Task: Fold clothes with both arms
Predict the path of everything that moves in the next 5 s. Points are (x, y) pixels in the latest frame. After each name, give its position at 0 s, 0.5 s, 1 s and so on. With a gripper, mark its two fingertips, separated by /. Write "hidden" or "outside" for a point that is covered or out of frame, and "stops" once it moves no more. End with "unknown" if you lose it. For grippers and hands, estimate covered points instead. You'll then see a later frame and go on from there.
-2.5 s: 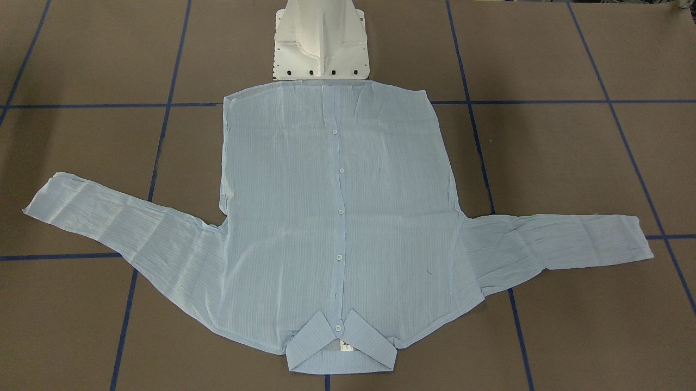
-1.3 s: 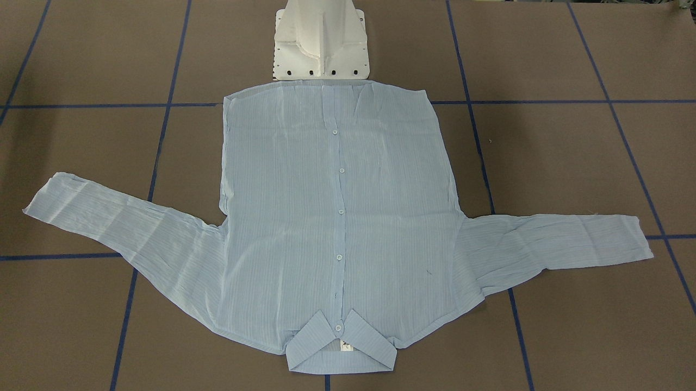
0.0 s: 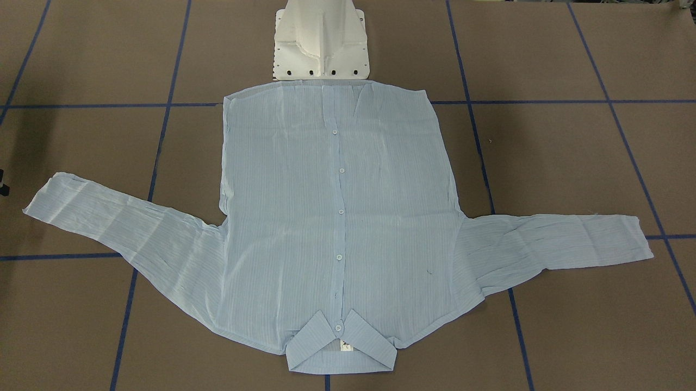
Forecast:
light blue button-up shirt: (336, 223) (336, 223) (336, 223) (336, 223) (336, 223) (336, 223) (336, 223) (336, 223) (340, 223) (347, 223) (354, 223)
robot's right gripper: (5, 193)/outside (48, 194)/(9, 202) (53, 189)/(14, 195) (56, 187)/(20, 192) (57, 187)/(27, 192) (54, 188)/(34, 191) (58, 188)/(38, 191) (52, 189)/(44, 190) (55, 188)/(55, 188) (116, 192)/(116, 192) (213, 191)/(213, 192)

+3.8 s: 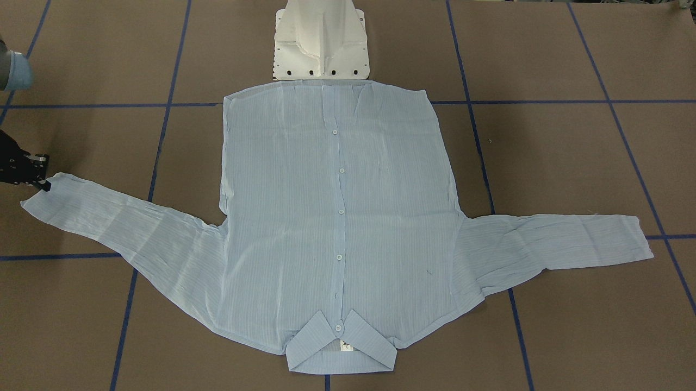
light blue button-up shirt: (336, 223) (343, 223) (351, 223) (358, 223) stops
robot's left gripper: outside outside outside outside outside outside outside outside outside outside/(683, 205) (670, 213)/(640, 221)
robot's right gripper: (48, 188)/(48, 188) (80, 188)/(80, 188) (167, 195)/(167, 195) (264, 192)/(264, 192) (348, 195)/(348, 195) (377, 210)/(377, 210) (410, 222)/(409, 223) (457, 207)/(425, 225) (444, 193)/(400, 208) (381, 182)/(333, 191) (292, 177)/(242, 188)

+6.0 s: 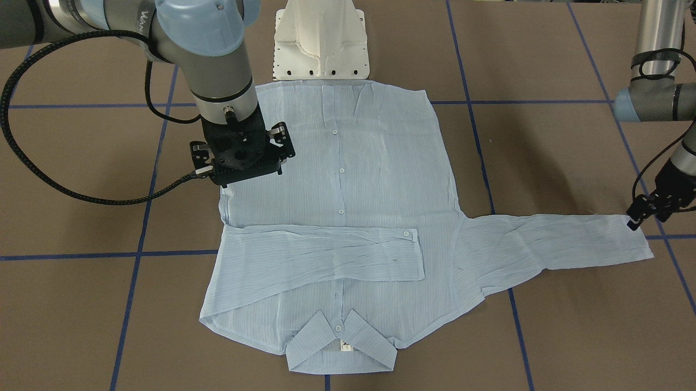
robot's left gripper: (656, 221)/(630, 228) (654, 221)/(630, 228) (648, 220)/(625, 226) (645, 220)/(623, 226) (642, 221)/(623, 226) (641, 221)/(622, 225) (641, 220)/(623, 225) (640, 220)/(625, 225) (631, 224)/(630, 224) (621, 224)/(621, 224) (579, 226)/(578, 226)
robot's right gripper: (276, 171)/(227, 183) (275, 168)/(226, 180) (275, 167)/(226, 179) (274, 164)/(224, 177) (271, 162)/(221, 175) (270, 162)/(220, 174) (270, 161)/(220, 174) (269, 161)/(219, 174) (267, 162)/(218, 174) (257, 160)/(208, 173) (221, 154)/(172, 164)

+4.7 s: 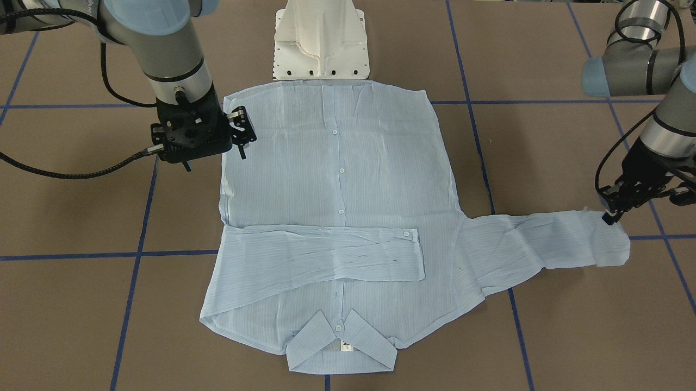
light blue button-up shirt: (361, 223) (353, 222) (346, 222) (339, 222) stops
robot's left gripper: (609, 223)/(608, 223) (531, 219)/(531, 219) (422, 188)/(422, 188) (355, 215)/(355, 215) (287, 211)/(282, 213) (296, 199)/(265, 208) (372, 188)/(337, 194) (422, 156)/(387, 159) (425, 150)/(391, 153) stops
robot's right gripper: (242, 157)/(193, 168) (207, 152)/(159, 161) (199, 153)/(151, 161) (198, 153)/(150, 161) (198, 154)/(150, 162) (196, 155)/(150, 164) (231, 138)/(191, 144) (250, 118)/(215, 121) (244, 105)/(210, 107) (239, 100)/(205, 102) (236, 99)/(205, 101)

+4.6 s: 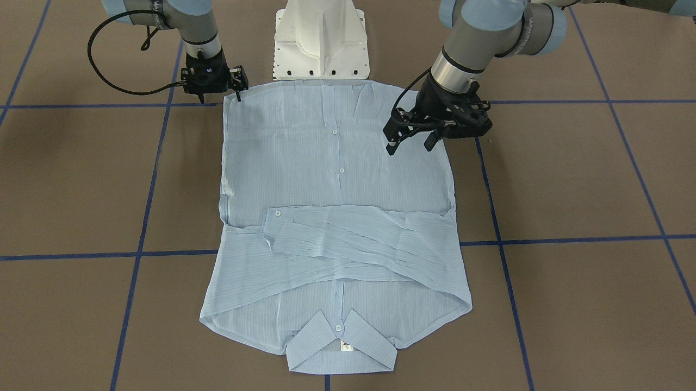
robot's left gripper: (425, 150)/(390, 153) (424, 150)/(390, 153) (425, 152)/(391, 155) (426, 153)/(392, 156) (433, 151)/(399, 155) (435, 111)/(406, 117) (426, 84)/(400, 92) (427, 86)/(404, 94) (430, 92)/(409, 99) (430, 95)/(415, 101) (424, 97)/(418, 99)
robot's right gripper: (238, 100)/(204, 101) (236, 99)/(206, 101) (232, 101)/(214, 102) (226, 102)/(222, 102) (228, 98)/(228, 98) (237, 93)/(236, 93) stops

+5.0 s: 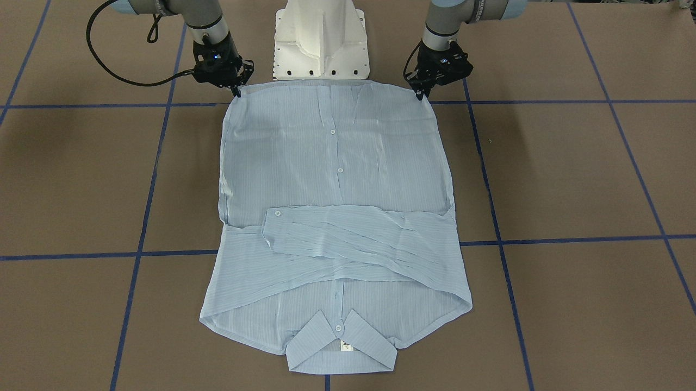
light blue button-up shirt: (336, 223) (336, 222) (336, 222) (336, 222) (336, 226) (336, 230) (336, 240) (337, 253) (337, 265) (337, 273) (338, 273)
robot's left gripper: (424, 97)/(418, 99) (419, 97)/(419, 97) (422, 99)/(422, 99) (430, 104)/(430, 104) (434, 104)/(434, 104) (438, 104)/(438, 104) (448, 113)/(447, 113) (464, 142)/(464, 142) (468, 184)/(468, 184) (477, 235)/(476, 235) (477, 266)/(477, 266)
robot's right gripper: (238, 96)/(237, 96) (237, 98)/(236, 98) (236, 105)/(236, 105) (227, 110)/(226, 110) (222, 112)/(221, 112) (211, 116)/(210, 116) (214, 132)/(213, 132) (213, 166)/(213, 166) (212, 206)/(211, 206) (206, 246)/(205, 246) (214, 267)/(213, 267)

